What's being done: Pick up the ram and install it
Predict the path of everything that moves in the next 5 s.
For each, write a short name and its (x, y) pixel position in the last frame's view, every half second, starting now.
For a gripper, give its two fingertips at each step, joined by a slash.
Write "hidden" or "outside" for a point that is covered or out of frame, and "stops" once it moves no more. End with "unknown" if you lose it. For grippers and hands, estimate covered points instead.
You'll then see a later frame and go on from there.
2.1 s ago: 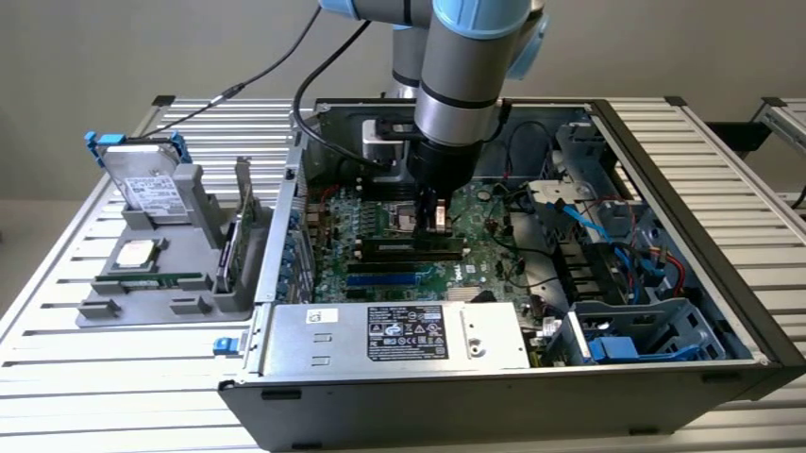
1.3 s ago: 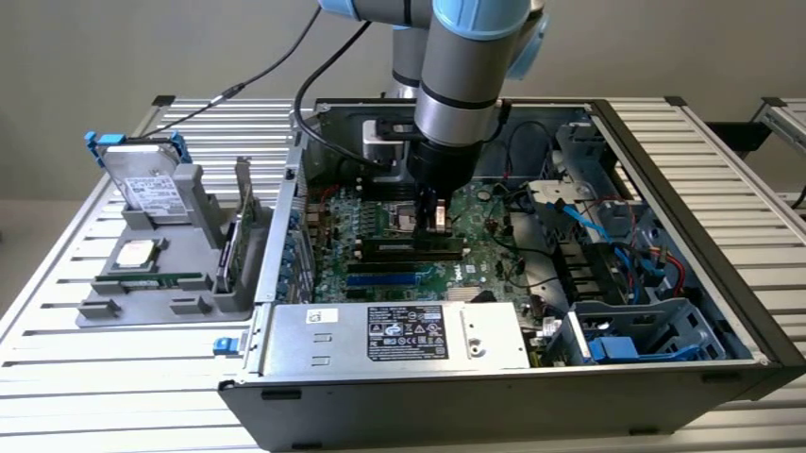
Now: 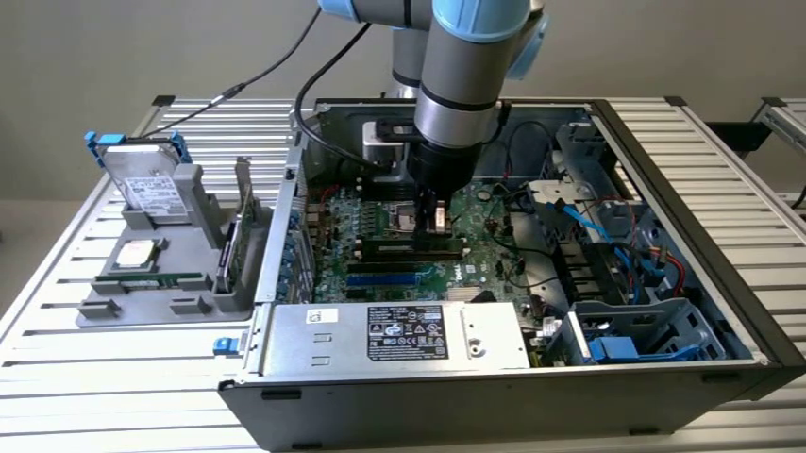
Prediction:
gripper: (420, 244)/(420, 246) (420, 244)/(420, 246) (420, 245)/(420, 246) (420, 245)/(420, 247) (419, 245)/(419, 247) (419, 242)/(420, 250) (418, 238)/(421, 254) (418, 232)/(421, 252) (419, 224)/(422, 244) (420, 228)/(421, 240) (420, 234)/(420, 234)

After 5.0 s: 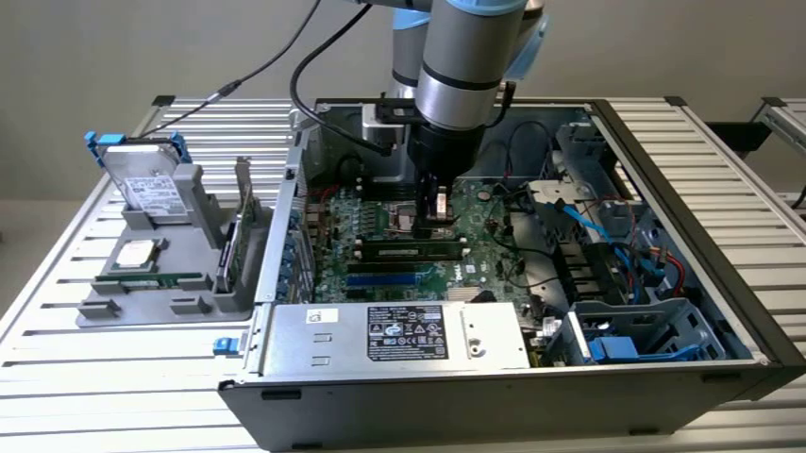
gripper: (420, 234)/(420, 234) (420, 234)/(420, 234) (420, 234)/(420, 234) (420, 234)/(420, 234) (428, 234)/(428, 234) (437, 235)/(437, 235) (439, 236)/(439, 236) stops

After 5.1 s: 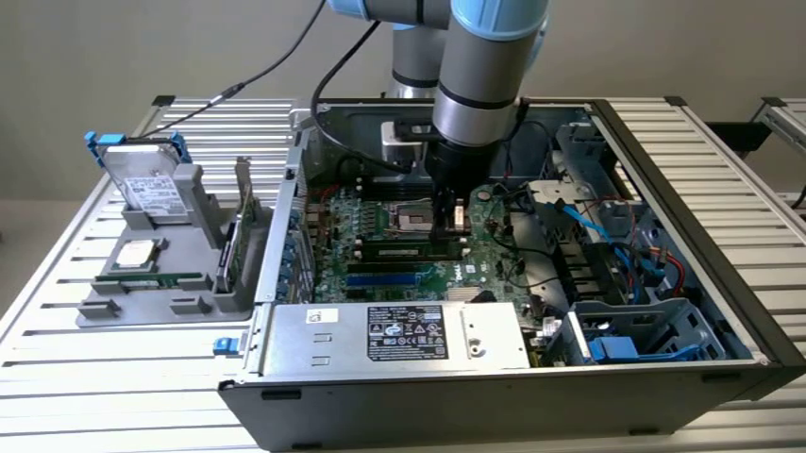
gripper: (438, 243)/(438, 243) (438, 244)/(438, 244) (437, 245)/(437, 245) (437, 244)/(437, 244) (434, 244)/(434, 244) (431, 242)/(431, 242) (425, 242)/(425, 243) (419, 243)/(419, 243) (413, 243)/(413, 243) (408, 242)/(408, 242) (402, 241)/(402, 241)

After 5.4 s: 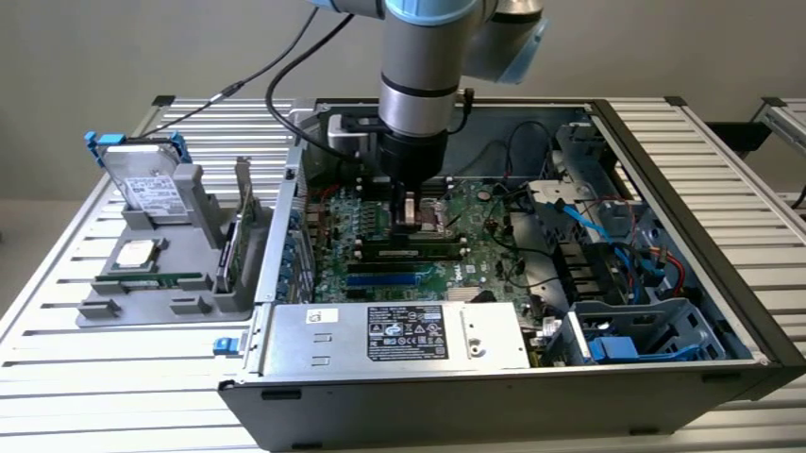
gripper: (398, 240)/(398, 241) (396, 240)/(396, 241) (396, 242)/(396, 242) (396, 243)/(396, 243) (396, 243)/(396, 243) (396, 242)/(396, 242) (396, 241)/(396, 241) (396, 233)/(396, 233) (398, 230)/(398, 230) (404, 231)/(404, 231) (412, 231)/(412, 231)

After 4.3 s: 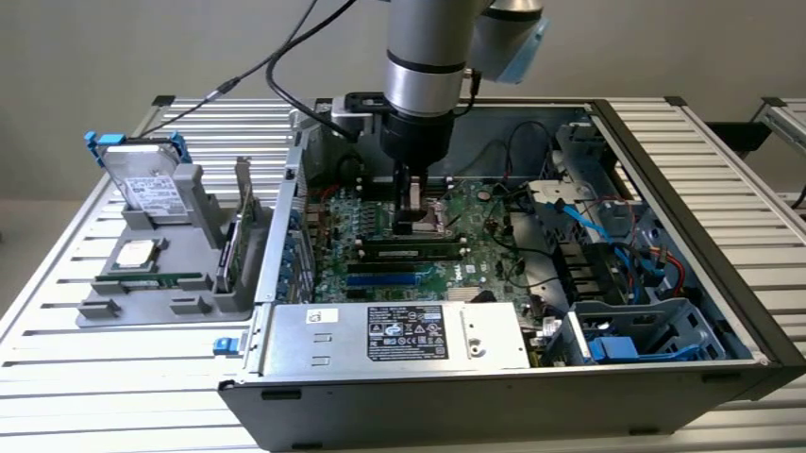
gripper: (401, 230)/(401, 231) (409, 231)/(409, 231) (417, 231)/(417, 231) stops

